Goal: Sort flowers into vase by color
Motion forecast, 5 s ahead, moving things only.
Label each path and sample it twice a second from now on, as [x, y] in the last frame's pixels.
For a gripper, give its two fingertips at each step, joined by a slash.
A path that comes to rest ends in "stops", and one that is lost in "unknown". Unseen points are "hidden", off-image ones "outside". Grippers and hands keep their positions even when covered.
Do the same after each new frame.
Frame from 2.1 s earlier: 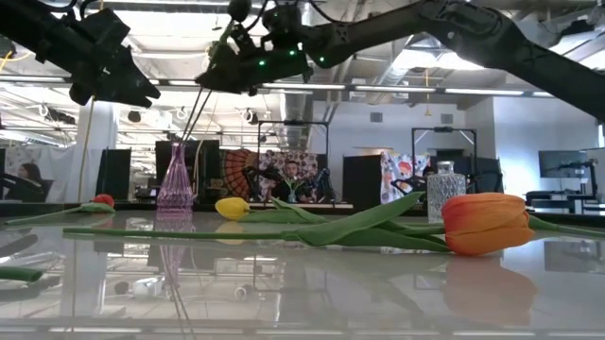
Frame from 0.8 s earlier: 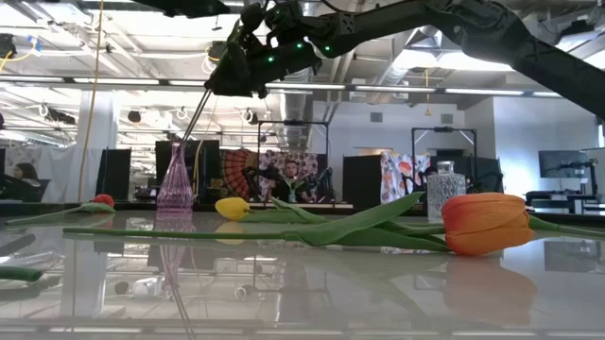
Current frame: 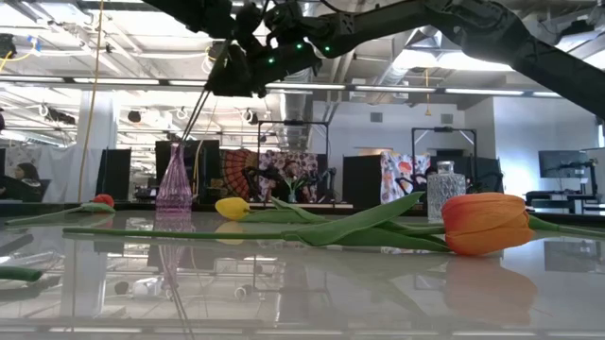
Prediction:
black tulip with leaves: [216, 76] [211, 74] [194, 69] [178, 76] [177, 91] [180, 107] [181, 111] stops
robot's left gripper: [240, 34]/[248, 38] [241, 35]/[241, 35] [214, 16]/[214, 16] [191, 27]/[191, 27] [186, 52]/[187, 52] [172, 85]/[183, 87] [169, 102]/[180, 95] [153, 103]/[156, 90] [179, 134]/[174, 123] [181, 131]/[173, 119] [179, 135]/[170, 123]
robot's right gripper: [206, 86]/[214, 92] [206, 86]/[214, 92] [207, 88]/[215, 94] [218, 79]/[226, 87] [260, 36]/[263, 48] [287, 22]/[289, 36] [311, 41]/[312, 55] [350, 41]/[349, 63] [441, 119]/[443, 135] [543, 185]/[565, 185] [574, 246]/[603, 242]

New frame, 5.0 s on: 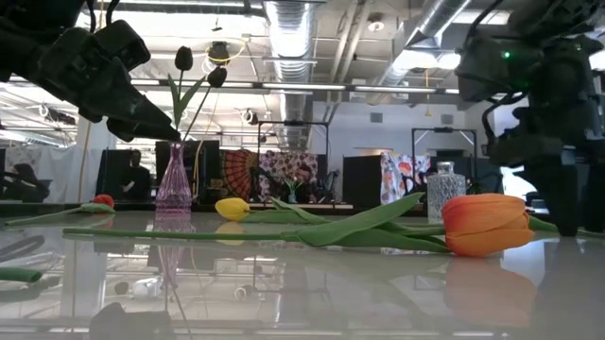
dark red tulip: [553, 227] [470, 180] [355, 105] [281, 30] [226, 38] [223, 37] [206, 31] [173, 24] [184, 18] [189, 42] [184, 75]
robot's left gripper: [178, 135]/[170, 123] [180, 135]/[174, 123] [184, 131]/[186, 117] [216, 79]/[215, 53] [243, 55]/[239, 27] [242, 39]/[242, 38] [221, 21]/[221, 21] [175, 3]/[175, 3] outside [196, 63]/[196, 63] [190, 85]/[190, 85]
robot's right gripper: [571, 243]/[600, 239] [539, 242]/[540, 242] [344, 95]/[344, 95] [273, 33]/[273, 33] [227, 7]/[227, 7] [227, 7]/[228, 12] [235, 24]/[239, 50] [240, 60]/[245, 85] [243, 70]/[249, 94] [246, 79]/[252, 103] [254, 95]/[258, 118]

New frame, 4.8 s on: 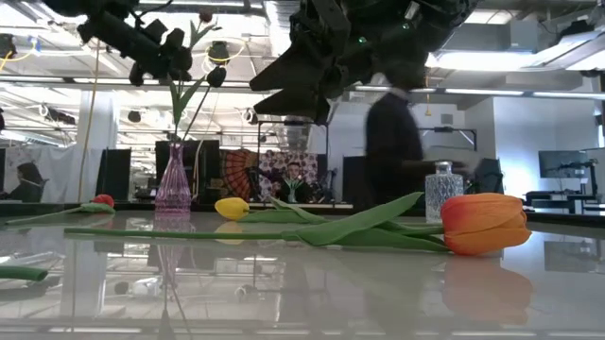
dark red tulip: [186, 68] [182, 86] [181, 93] [183, 100] [181, 112] [170, 115] stops
robot's left gripper: [190, 79]/[190, 79] [184, 100]/[184, 100] [182, 112]/[182, 112] [187, 117]/[188, 117] [179, 120]/[184, 118] [170, 109]/[174, 105] [167, 105]/[168, 104] [171, 30]/[171, 30] [157, 49]/[157, 49] [137, 71]/[137, 71] [131, 86]/[131, 86]
robot's right gripper: [250, 88]/[255, 112] [257, 101]/[261, 123] [255, 97]/[259, 119] [254, 95]/[259, 119] [255, 97]/[260, 120] [256, 98]/[260, 121] [257, 95]/[260, 119] [257, 98]/[261, 122] [264, 107]/[267, 130] [272, 119]/[272, 138] [278, 123]/[276, 142]

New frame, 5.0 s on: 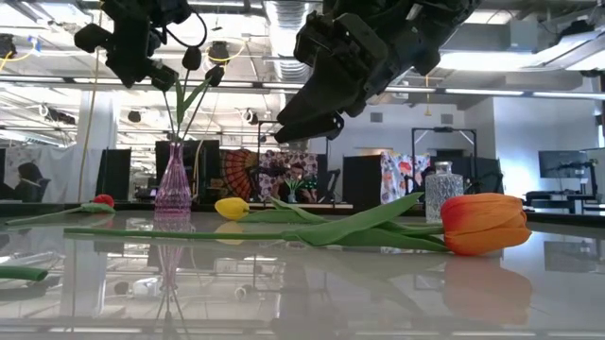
robot's left gripper: [131, 86]/[131, 86] [134, 105]/[134, 105] [150, 107]/[150, 107] [149, 76]/[149, 76] [173, 18]/[173, 18] [189, 6]/[189, 6] [194, 5]/[200, 5] [177, 43]/[187, 46] [154, 62]/[164, 66] [151, 82]/[160, 86] [172, 90]/[181, 91]
robot's right gripper: [278, 123]/[276, 142] [278, 121]/[276, 141] [277, 120]/[276, 140] [275, 120]/[274, 139] [258, 82]/[262, 100] [260, 80]/[265, 100] [259, 78]/[263, 99] [262, 76]/[264, 101] [269, 83]/[269, 107] [279, 96]/[278, 118] [280, 98]/[279, 120]

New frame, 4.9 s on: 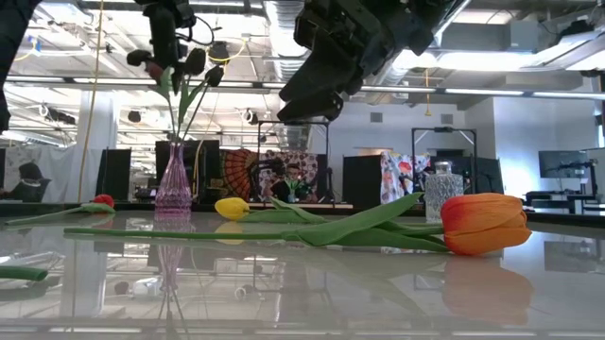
orange tulip: [363, 230] [363, 230] [363, 230] [363, 230] [363, 230] [363, 230] [363, 230] [363, 230] [363, 230] [363, 230] [300, 228]
robot's left gripper: [166, 93]/[175, 95] [198, 84]/[206, 81] [213, 48]/[219, 43] outside outside outside outside outside [125, 12]/outside [138, 21]/[97, 9] [158, 10]/outside
robot's right gripper: [280, 98]/[279, 120] [281, 100]/[280, 121] [285, 105]/[284, 125] [309, 126]/[307, 146] [306, 122]/[303, 142] [305, 121]/[302, 142] [372, 142]/[357, 164] outside/[572, 188] outside outside [553, 201]/[552, 201]

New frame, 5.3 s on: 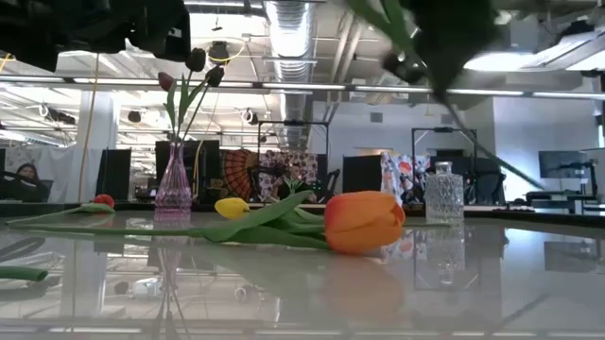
tulip with curved green stem: [421, 64] [256, 28] [229, 38] [221, 33] [204, 42] [206, 42] [206, 40] [196, 25] [163, 17] [171, 34] [191, 47]
robot's left gripper: [179, 4]/outside outside [225, 14]/outside [228, 23]/[219, 8] [226, 28]/[217, 13] [225, 36]/[224, 35] [226, 36]/[226, 36] outside outside [181, 33]/[181, 33] [191, 67]/[191, 67]
robot's right gripper: [439, 101]/[439, 101] outside [240, 8]/[240, 9] outside [219, 7]/[219, 7] [219, 4]/[219, 6] [221, 7]/[223, 17] [271, 14]/[270, 34] [272, 54]/[271, 70] [271, 58]/[271, 75] [279, 78]/[278, 94]

